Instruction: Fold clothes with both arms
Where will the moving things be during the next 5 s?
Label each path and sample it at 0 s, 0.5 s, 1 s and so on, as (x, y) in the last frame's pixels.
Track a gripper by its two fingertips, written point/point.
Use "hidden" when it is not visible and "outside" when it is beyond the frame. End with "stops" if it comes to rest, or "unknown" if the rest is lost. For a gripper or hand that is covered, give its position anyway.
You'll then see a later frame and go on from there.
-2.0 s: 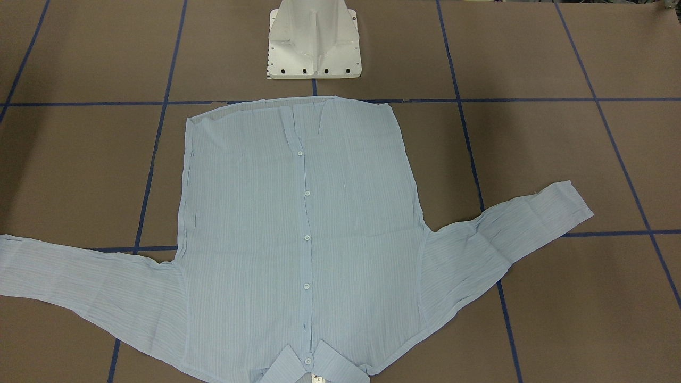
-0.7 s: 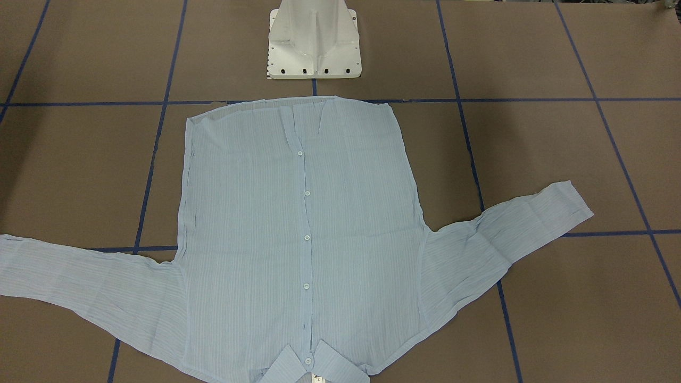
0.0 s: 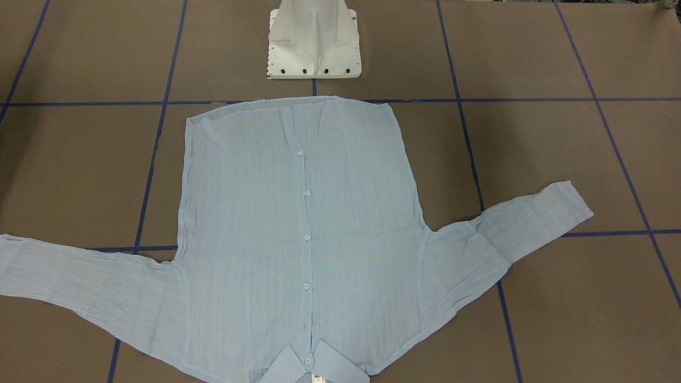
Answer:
robot's right gripper: outside outside outside outside outside outside outside outside outside outside (24, 264)/(24, 264)

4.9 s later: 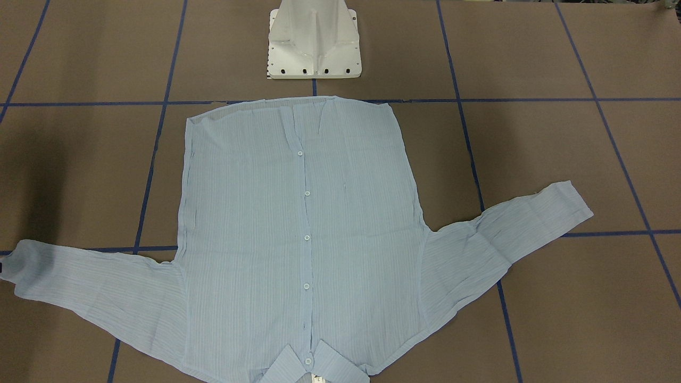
light blue button-up shirt: (297, 248) (306, 246) (315, 245) (320, 244) stops
robot's right gripper: (4, 269)/(4, 269) (125, 244)/(125, 244) (227, 242)/(227, 242) (294, 257)/(293, 257) (339, 267)/(339, 267) (359, 261)/(359, 261) (354, 234)/(354, 234) (366, 242)/(366, 242) (378, 262)/(378, 262) (402, 265)/(376, 272) (415, 253)/(371, 265)

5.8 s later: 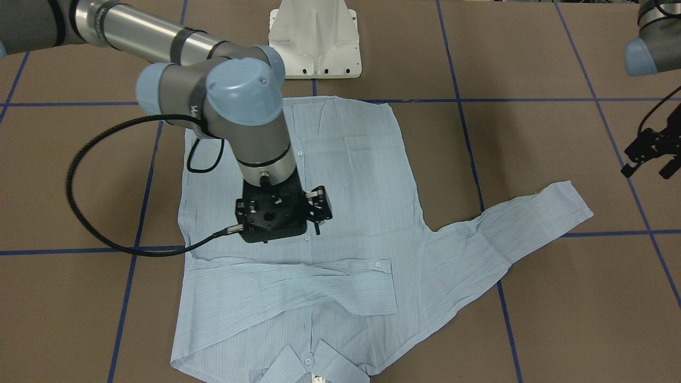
robot's left gripper: (663, 179)/(626, 177) (587, 174)/(559, 178) (578, 177)/(553, 183) (582, 180)/(560, 187) (581, 182)/(563, 188) (580, 182)/(562, 187) (578, 182)/(560, 187) (577, 182)/(561, 187) (576, 183)/(561, 187) (573, 185)/(563, 188) (567, 187)/(567, 187)
robot's right gripper: (316, 232)/(268, 240) (208, 211)/(157, 223) (178, 208)/(126, 221) stops

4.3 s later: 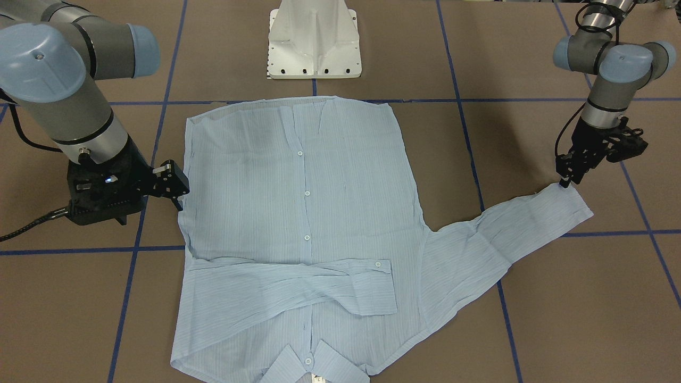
light blue button-up shirt: (323, 243) (323, 243) (323, 243) (323, 243) (317, 243) (310, 244) (305, 244) stops
robot's left gripper: (574, 184)/(562, 188) (570, 186)/(564, 188) (564, 185)/(564, 185) (555, 183)/(555, 183) (492, 209)/(492, 209) (369, 243)/(368, 243) (295, 251)/(295, 251) (269, 240)/(269, 240) (253, 236)/(253, 236) (249, 234)/(249, 234) (237, 224)/(236, 224)
robot's right gripper: (179, 208)/(128, 221) (179, 208)/(127, 221) (176, 207)/(124, 219) (149, 197)/(98, 206) (102, 181)/(51, 189) (73, 173)/(23, 180) stops

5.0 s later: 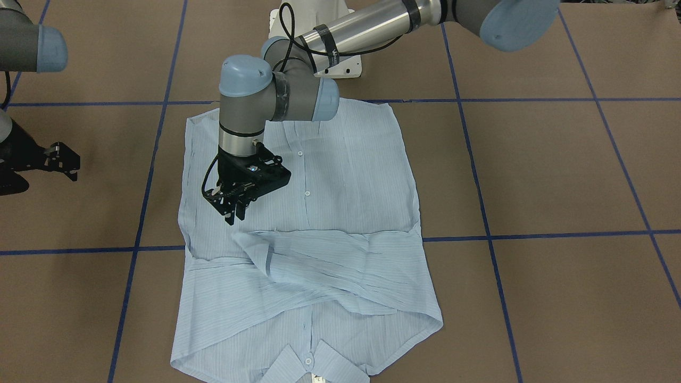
robot's left gripper: (237, 222)/(233, 224) (249, 216)/(211, 224) (269, 211)/(228, 218) (334, 181)/(297, 185) (359, 158)/(324, 160) (360, 144)/(326, 144) stops
robot's right gripper: (74, 178)/(25, 185) (81, 181)/(32, 189) (100, 185)/(54, 193) (145, 170)/(104, 177) (170, 154)/(133, 158) (192, 133)/(156, 135) (200, 123)/(169, 125) (202, 124)/(174, 126) (199, 126)/(180, 127) stops

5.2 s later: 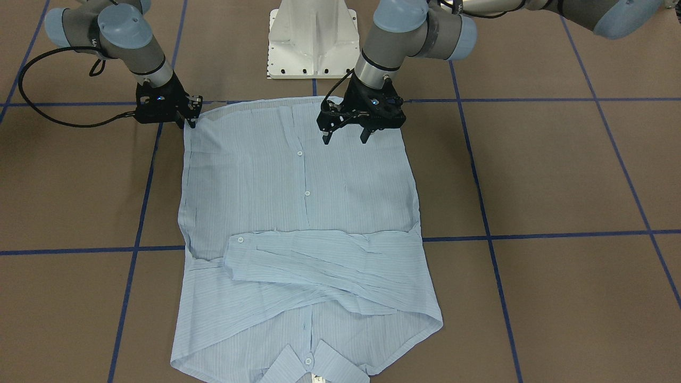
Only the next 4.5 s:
robot's left gripper: (360, 143)/(326, 143) (362, 144)/(328, 144) (380, 129)/(347, 130) (389, 103)/(358, 108) (391, 108)/(363, 113) (395, 113)/(371, 118) (395, 114)/(375, 118) (393, 114)/(377, 118) (384, 115)/(383, 115) (383, 114)/(383, 114)

